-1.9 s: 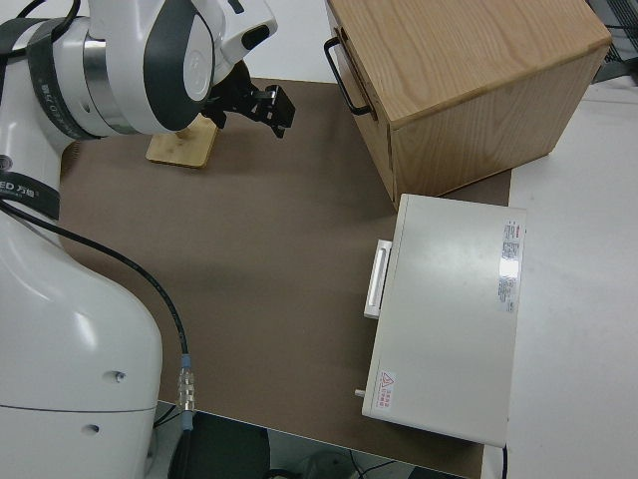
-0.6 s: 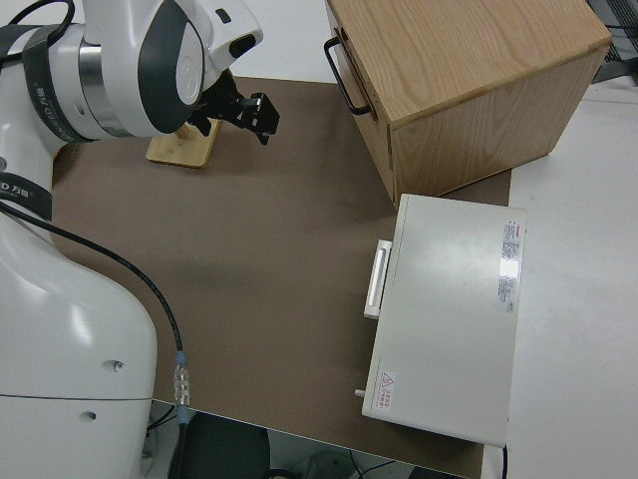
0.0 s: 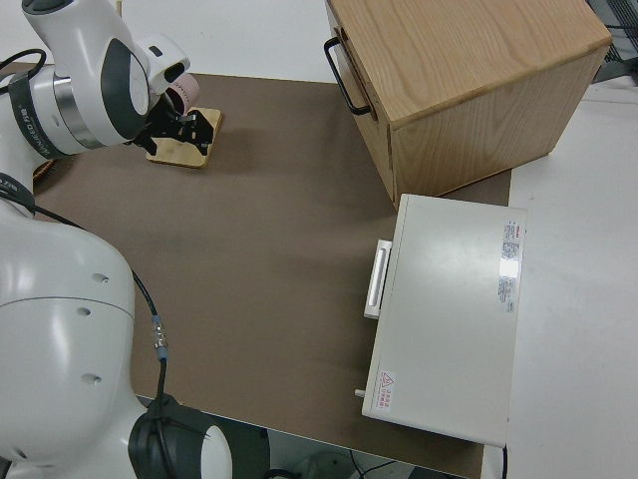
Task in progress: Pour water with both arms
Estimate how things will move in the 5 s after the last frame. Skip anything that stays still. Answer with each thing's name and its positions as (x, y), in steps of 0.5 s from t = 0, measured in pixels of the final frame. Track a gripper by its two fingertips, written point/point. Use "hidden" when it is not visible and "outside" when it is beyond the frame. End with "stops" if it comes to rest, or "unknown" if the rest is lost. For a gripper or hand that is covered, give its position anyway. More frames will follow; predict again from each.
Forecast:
robot's right gripper: (204, 151)/(157, 152) (206, 135)/(163, 137) (211, 112)/(171, 116) (204, 99)/(167, 107) (203, 91)/(177, 98) (195, 93)/(183, 97) (192, 94)/(189, 95) (194, 91)/(192, 91) (210, 73)/(208, 74) (227, 70)/(224, 70) (247, 116)/(245, 117)

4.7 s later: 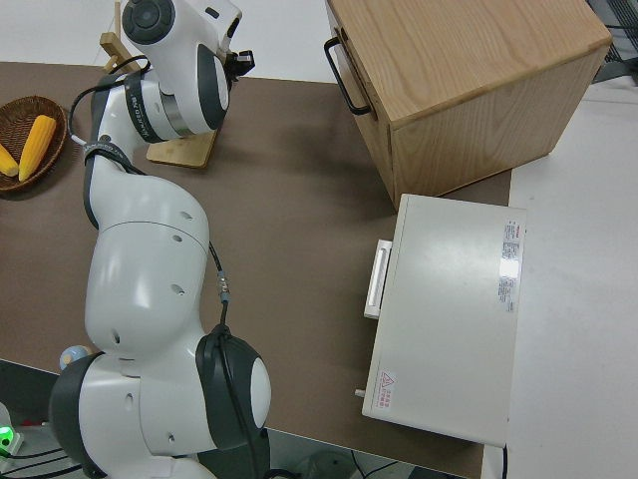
pink mug: hidden hidden (199, 172) (156, 174) (113, 175) (89, 178) (88, 182) stops
robot's right gripper: (235, 76)/(233, 77) (247, 139)/(244, 140) (196, 188)/(194, 188) (133, 205)/(130, 205) (109, 195)/(107, 194) (97, 195)/(95, 194) (87, 202)/(85, 201) (88, 207)/(79, 200) (92, 204)/(61, 183) (88, 177)/(52, 153) (159, 174)/(120, 156)

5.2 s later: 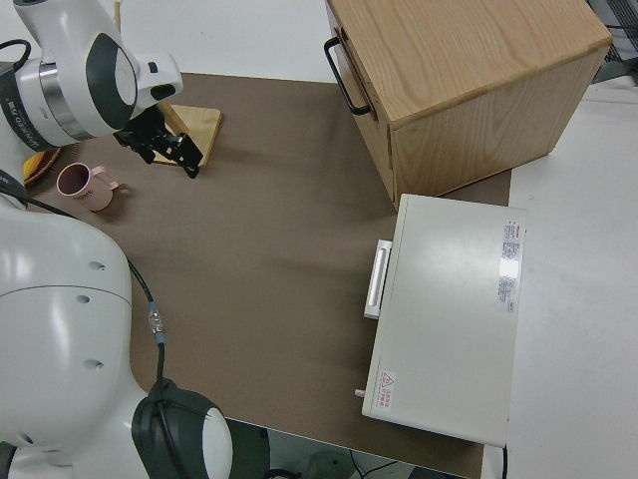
white bottle: hidden hidden (14, 207) (25, 209) (36, 211) hidden hidden hidden hidden hidden hidden
robot's left gripper: outside (4, 201)/outside (26, 215)/(8, 210) (44, 216)/(26, 211) (48, 219)/(31, 212) (46, 221)/(30, 212) (47, 218)/(32, 210) (50, 222)/(36, 214) (44, 223)/(30, 215) (27, 217)/(14, 208) (44, 224)/(29, 215)
robot's right gripper: (193, 174)/(153, 161) (285, 158)/(240, 153) (308, 149)/(256, 143) (288, 156)/(233, 149) (278, 156)/(224, 149) stops

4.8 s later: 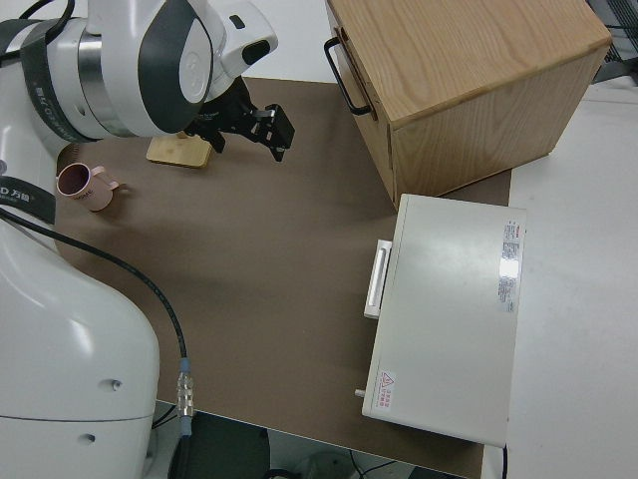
white bottle: hidden hidden hidden hidden hidden (25, 184) (24, 184) hidden hidden hidden (38, 211)
robot's left gripper: (38, 224)/(24, 215) (40, 220)/(26, 212) (27, 218)/(13, 210) (38, 215)/(22, 208) (44, 216)/(28, 209) (46, 215)/(30, 208) (45, 214)/(29, 208) (43, 212)/(26, 206) (40, 214)/(23, 207) (41, 217)/(23, 211) (53, 217)/(34, 211)

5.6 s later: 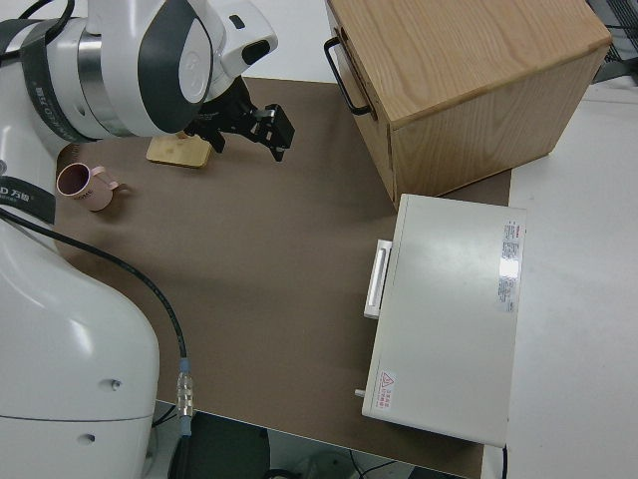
robot's left gripper: (35, 218)/(16, 213) outside outside outside outside outside outside outside outside outside outside

